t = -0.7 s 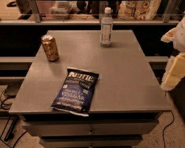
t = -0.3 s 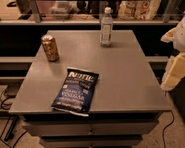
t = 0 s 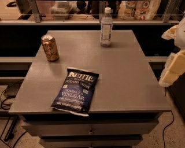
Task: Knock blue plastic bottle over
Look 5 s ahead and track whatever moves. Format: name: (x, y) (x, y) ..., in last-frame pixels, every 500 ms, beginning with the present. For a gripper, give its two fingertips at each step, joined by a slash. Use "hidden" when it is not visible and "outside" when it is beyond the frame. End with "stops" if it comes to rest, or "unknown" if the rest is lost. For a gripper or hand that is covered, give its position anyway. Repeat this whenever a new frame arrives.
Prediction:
robot gripper with yellow padded fingers: (163, 84)/(163, 36) (149, 71)/(156, 30) (140, 61)/(150, 26) (133, 55)/(146, 23) (129, 53)/(144, 23) (117, 47)/(134, 21) (105, 40)/(124, 19) (97, 35)/(112, 17) (95, 31)/(105, 18) (97, 31)/(104, 20) (99, 37)/(104, 25)

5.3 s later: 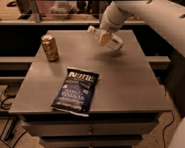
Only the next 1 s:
clear plastic bottle with white cap: (107, 39) (107, 45) (107, 49)
robot gripper with yellow padded fingers: (101, 45)/(105, 32) (101, 51)/(104, 37) (98, 56)/(102, 36)

